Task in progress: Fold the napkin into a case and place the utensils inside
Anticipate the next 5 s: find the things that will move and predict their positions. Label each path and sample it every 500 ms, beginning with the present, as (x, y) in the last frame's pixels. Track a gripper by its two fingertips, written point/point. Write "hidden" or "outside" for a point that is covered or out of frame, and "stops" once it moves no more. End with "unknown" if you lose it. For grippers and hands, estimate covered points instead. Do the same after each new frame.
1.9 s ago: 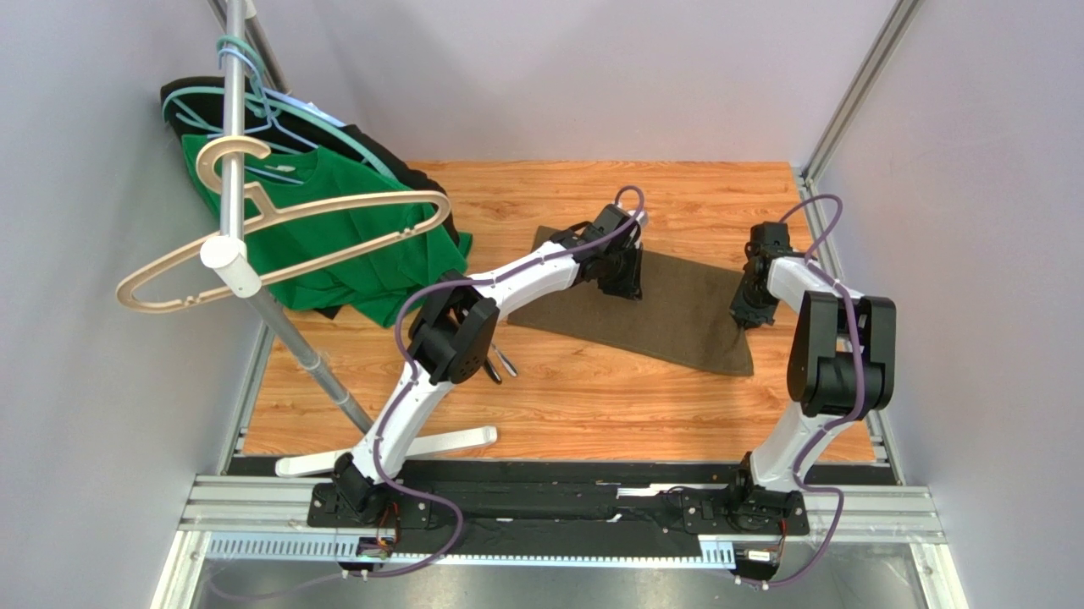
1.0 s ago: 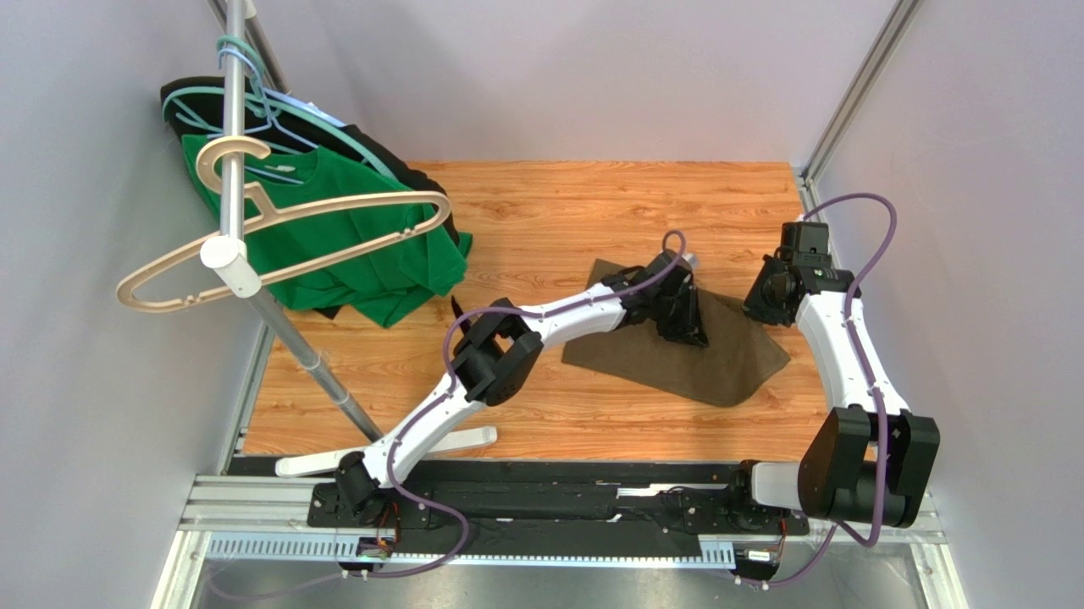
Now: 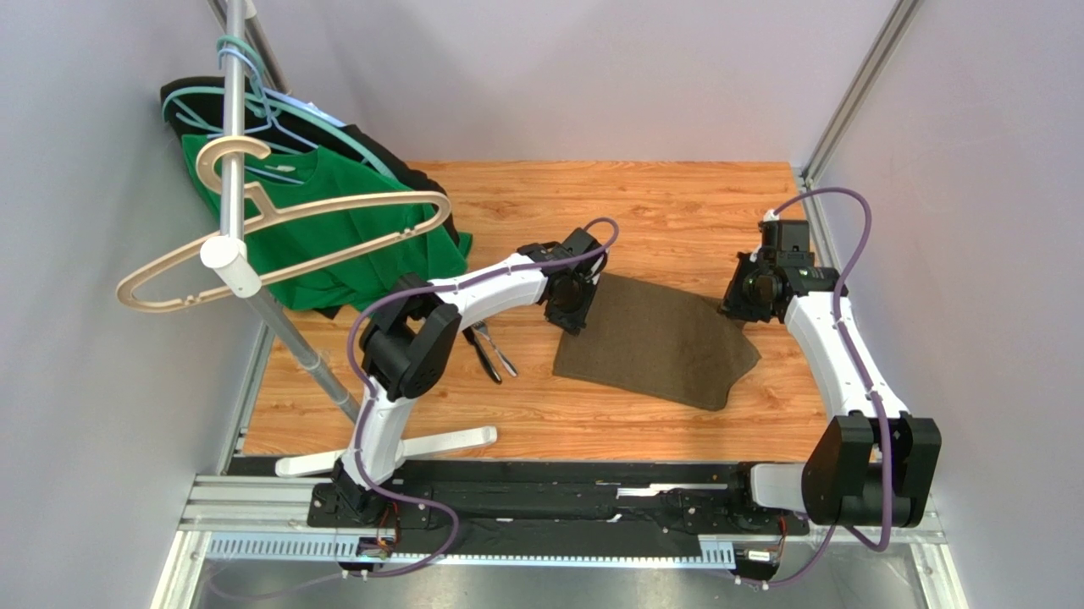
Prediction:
brown napkin: (654, 340) (645, 337) (637, 337) (632, 335) (629, 336) stops
robot's left gripper: (576, 333)/(576, 333) (587, 339)/(587, 339) (583, 343)/(583, 343) (566, 344)/(566, 344) (568, 345)/(568, 345) (567, 345)/(567, 345) (567, 346)/(567, 346) (565, 347)/(565, 347) (553, 348)/(559, 349) (566, 325)/(573, 328) (551, 331)/(566, 334)
robot's right gripper: (722, 310)/(722, 310) (671, 303)/(671, 303) (630, 297)/(630, 297) (617, 304)/(617, 304) (602, 312)/(602, 312) (593, 315)/(593, 315) (588, 317)/(588, 317) (583, 318)/(583, 318) (581, 293)/(605, 299) (634, 336)/(646, 339) (620, 321)/(630, 324)

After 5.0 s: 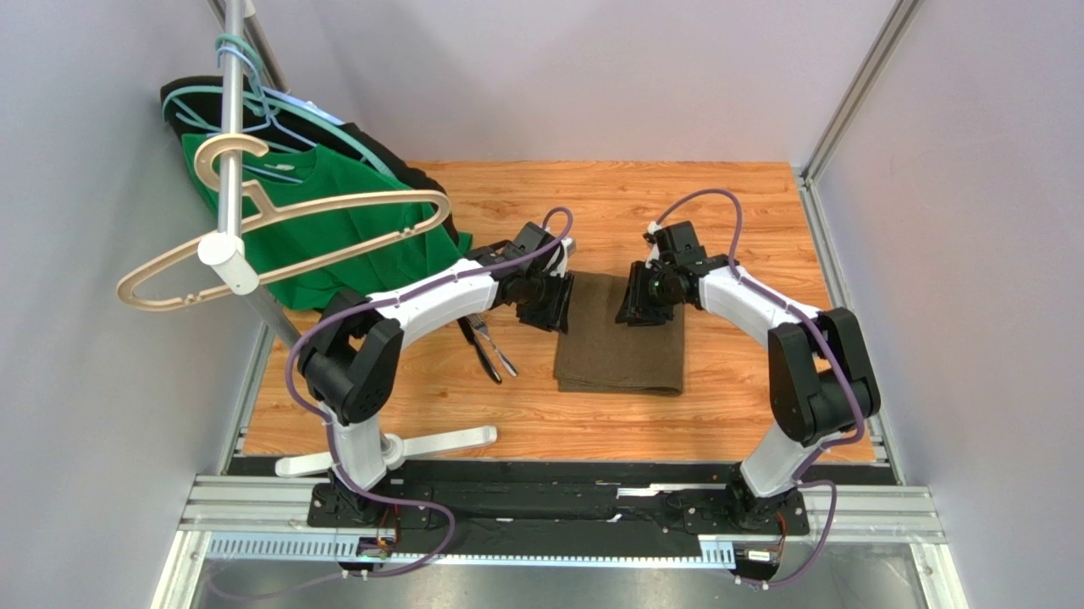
robot's left gripper: (552, 329)/(566, 332) (553, 363)/(565, 365) (596, 404)/(610, 409) (543, 278)/(575, 287) (535, 313)/(563, 324) (538, 322)/(568, 329) (541, 328)/(562, 331) (541, 333)/(562, 336) (545, 352)/(562, 353) stops
robot's right gripper: (619, 320)/(628, 322) (646, 370)/(653, 372) (664, 303)/(674, 306) (659, 354)/(683, 363) (666, 325)/(686, 336) (665, 334)/(687, 346) (637, 374)/(649, 381) (645, 384)/(661, 393) (657, 393)/(673, 401) (656, 392)/(666, 398) (658, 393)/(662, 395)

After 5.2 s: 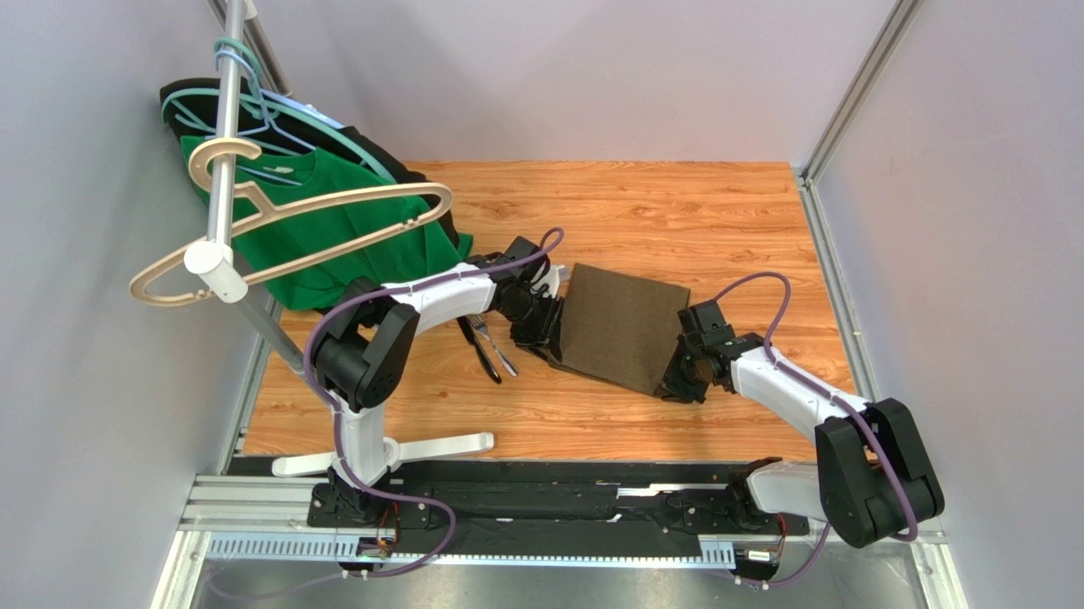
robot's left gripper: (551, 359)/(560, 360) (560, 348)/(560, 348) (564, 352)/(564, 352) (580, 311)/(580, 311) (591, 238)/(591, 238) (581, 240)/(581, 240) (575, 334)/(575, 334) (568, 358)/(568, 358) (566, 361)/(566, 361) (564, 364)/(564, 364) (548, 357)/(565, 358)
robot's right gripper: (658, 394)/(662, 395) (663, 376)/(666, 377) (673, 376)/(676, 377) (675, 295)/(678, 296) (684, 224)/(687, 225) (676, 220)/(679, 220) (680, 320)/(683, 321) (680, 369)/(683, 370) (677, 379)/(679, 380) (677, 382)/(679, 383) (673, 368)/(698, 378)

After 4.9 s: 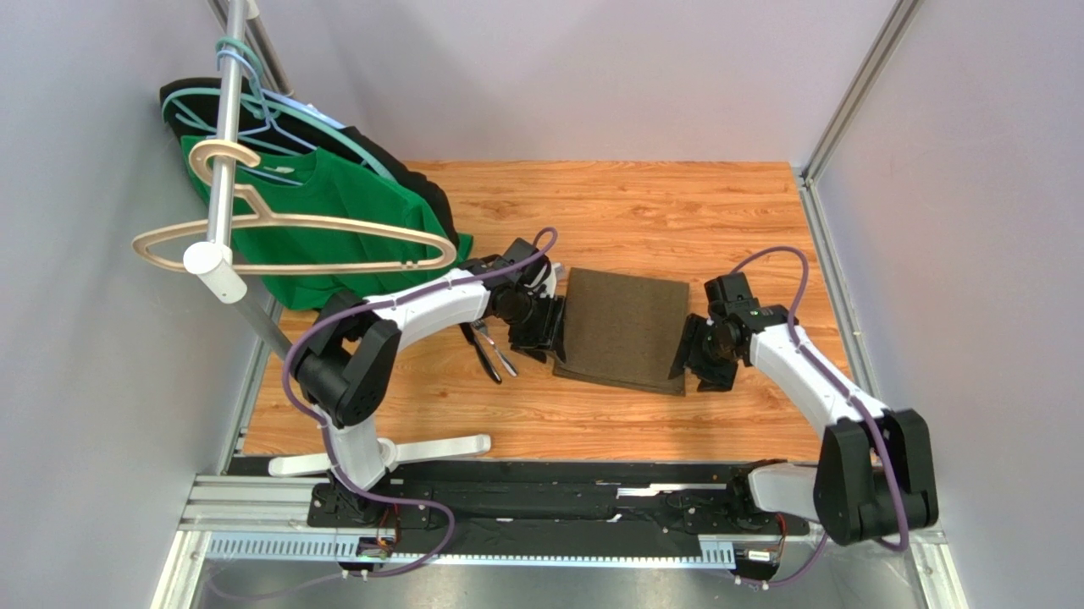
brown napkin: (622, 332) (620, 332) (615, 335) (615, 337) (615, 338) (628, 346) (644, 355) stops
robot's left gripper: (546, 361)/(565, 362) (565, 356)/(565, 356) (569, 328)/(572, 329) (569, 356)/(569, 356) (581, 338)/(584, 338) (583, 351)/(583, 351) (581, 353)/(583, 353) (588, 382)/(588, 382) (586, 398)/(586, 398) stops
robot's right gripper: (672, 377)/(697, 387) (670, 382)/(672, 383) (655, 301)/(668, 308) (654, 285)/(656, 288) (669, 252)/(678, 260) (681, 283)/(688, 292) (630, 271)/(642, 279) (590, 332)/(590, 332) (583, 355)/(583, 355) (574, 368)/(574, 368) (561, 322)/(561, 322)

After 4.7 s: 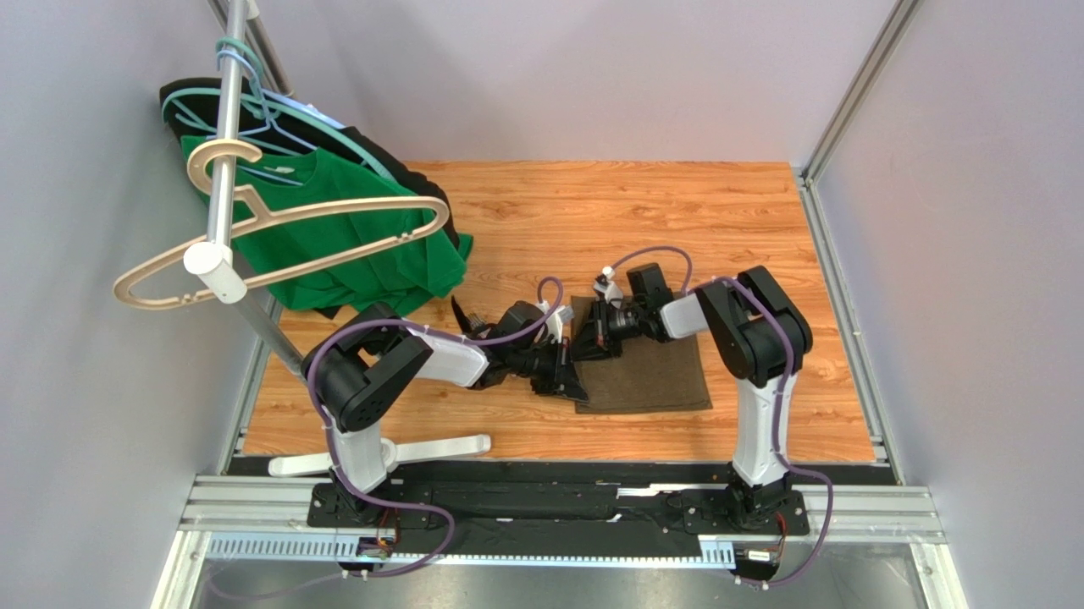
robot's left gripper: (586, 399)/(586, 399) (586, 399)/(586, 399) (581, 369)/(585, 370) (583, 340)/(583, 340) (570, 338)/(571, 338) (602, 372)/(604, 373) (601, 375)/(602, 375) (601, 375)/(602, 375) (600, 375)/(601, 376) (591, 372)/(593, 373) (567, 338)/(569, 338)
robot's right gripper: (564, 354)/(564, 354) (560, 290)/(560, 290) (586, 244)/(588, 246) (598, 294)/(600, 296) (647, 289)/(656, 297) (693, 391)/(700, 394) (689, 398)/(696, 402) (692, 397)/(698, 400) (689, 396)/(695, 399) (687, 391)/(687, 391) (633, 321)/(633, 321)

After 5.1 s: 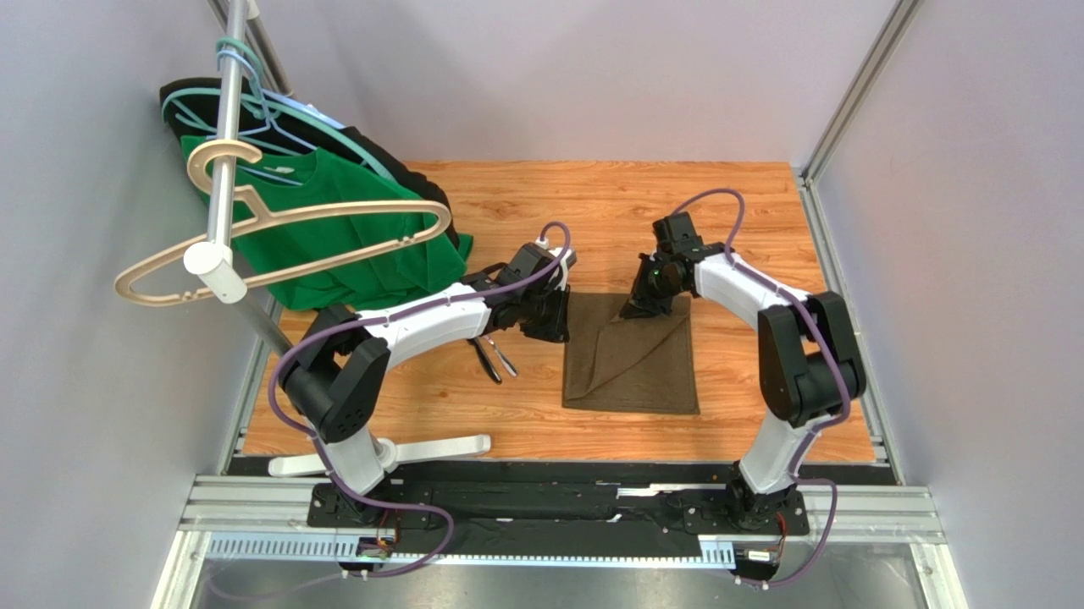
robot's left gripper: (565, 339)/(567, 339) (555, 347)/(558, 348) (555, 349)/(558, 350) (557, 351)/(560, 351) (575, 364)/(576, 364) (561, 376)/(565, 376) (585, 360)/(588, 360) (588, 374)/(593, 375) (574, 377)/(577, 377) (574, 367)/(578, 368) (569, 377)/(571, 378)
robot's right gripper: (623, 314)/(623, 314) (606, 302)/(606, 302) (592, 294)/(592, 294) (585, 294)/(585, 294) (589, 297)/(589, 297) (587, 296)/(587, 296) (590, 292)/(605, 297) (650, 300)/(665, 308) (672, 303)/(680, 308) (672, 287)/(683, 294) (668, 301)/(677, 306)

